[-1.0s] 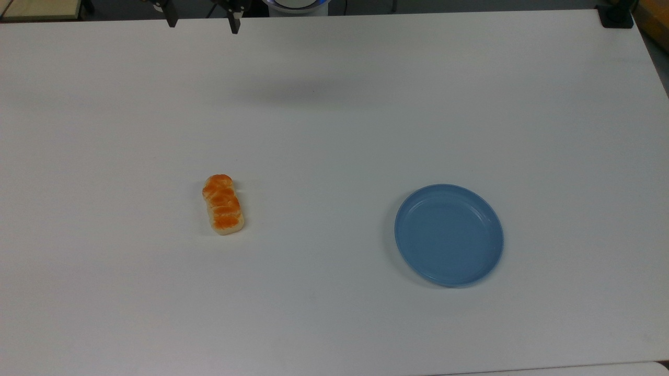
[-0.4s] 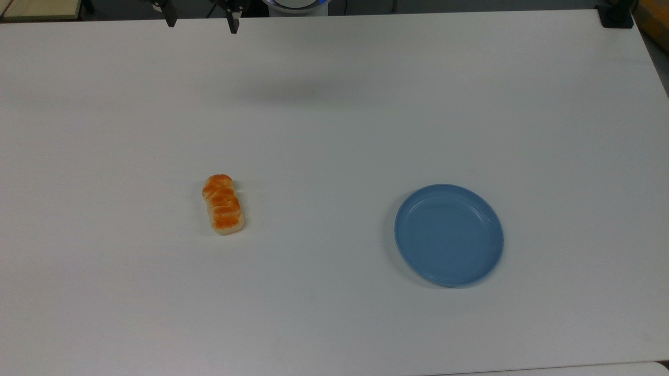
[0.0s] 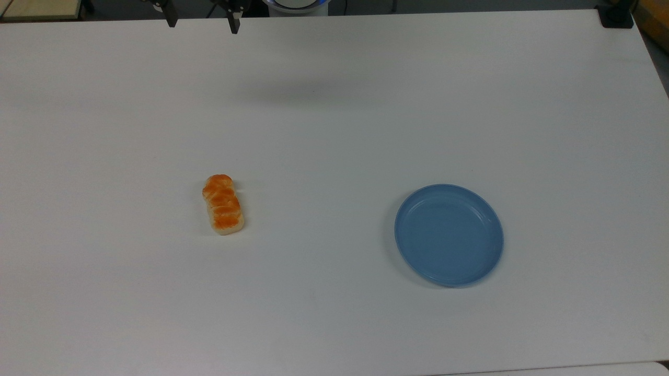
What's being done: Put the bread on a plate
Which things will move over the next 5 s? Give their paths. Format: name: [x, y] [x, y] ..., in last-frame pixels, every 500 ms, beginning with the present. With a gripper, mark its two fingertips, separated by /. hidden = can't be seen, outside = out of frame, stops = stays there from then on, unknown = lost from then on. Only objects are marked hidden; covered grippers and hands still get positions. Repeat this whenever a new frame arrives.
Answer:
golden bread roll: [224, 205] [224, 205] [224, 205] [224, 205] [224, 205] [224, 205] [224, 205] [224, 205] [223, 205] [221, 205] [246, 200]
black two-finger gripper: [172, 26]/[234, 32] [174, 27]/[236, 33] [175, 27]/[237, 33] [177, 25]/[240, 31] [177, 29]/[240, 32] [172, 59]/[235, 55] [169, 129]/[227, 120] [184, 174]/[237, 167] [202, 202]/[250, 198] [205, 209]/[238, 208] [234, 200]/[261, 203]

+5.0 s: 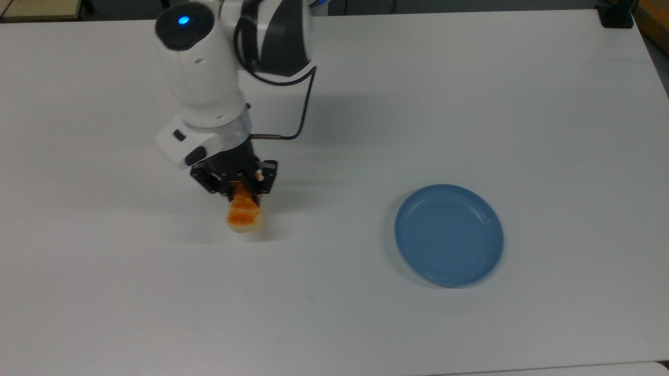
golden bread roll: [244, 202] [323, 159] [382, 162] [424, 177] [441, 203] [447, 217] [447, 223] stops
black two-finger gripper: [231, 202]/[258, 205] [310, 158]/[338, 162] [367, 160]/[396, 164] [409, 175]/[437, 179] [427, 199]/[455, 205] [433, 214]/[460, 219] [431, 219]/[465, 227] [427, 217]/[476, 229] [386, 172]/[441, 190] [295, 66]/[357, 84] outside

